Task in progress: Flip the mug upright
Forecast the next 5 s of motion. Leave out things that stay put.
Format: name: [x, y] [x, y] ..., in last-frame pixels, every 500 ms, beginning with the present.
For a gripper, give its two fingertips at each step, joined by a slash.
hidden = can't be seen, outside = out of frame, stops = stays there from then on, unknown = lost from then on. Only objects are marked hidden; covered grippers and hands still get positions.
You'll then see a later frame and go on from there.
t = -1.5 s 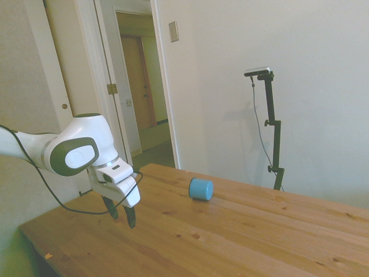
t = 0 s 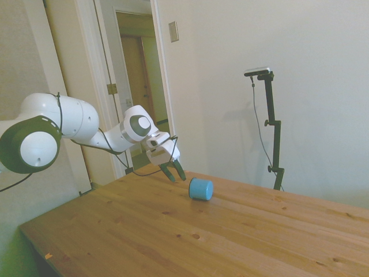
blue enamel mug: [201, 189] [201, 189] [201, 189] [201, 189] [201, 189] [201, 190] [204, 188] [204, 187] [195, 185] [179, 185] [170, 187]
gripper: [184, 179]/[175, 179] [200, 170]/[192, 175] [199, 172]/[191, 178] [201, 177]/[194, 184] [202, 178]/[196, 186] [202, 181]/[197, 187] [201, 183]/[200, 185] [200, 184]/[200, 184] [193, 180]/[193, 180] [183, 174]/[183, 174] [178, 182]/[178, 182]

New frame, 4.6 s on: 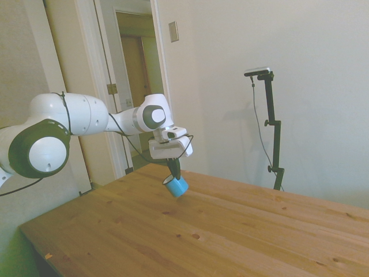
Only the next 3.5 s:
blue enamel mug: [176, 185] [168, 187] [164, 190] [163, 194] [163, 196] stops
gripper: [181, 177]/[181, 177] [177, 183]/[177, 183] [172, 184]/[172, 184] [172, 191]/[172, 191] [172, 193]/[172, 193] [174, 192]/[171, 191] [180, 182]/[170, 179] [178, 179]/[163, 175]

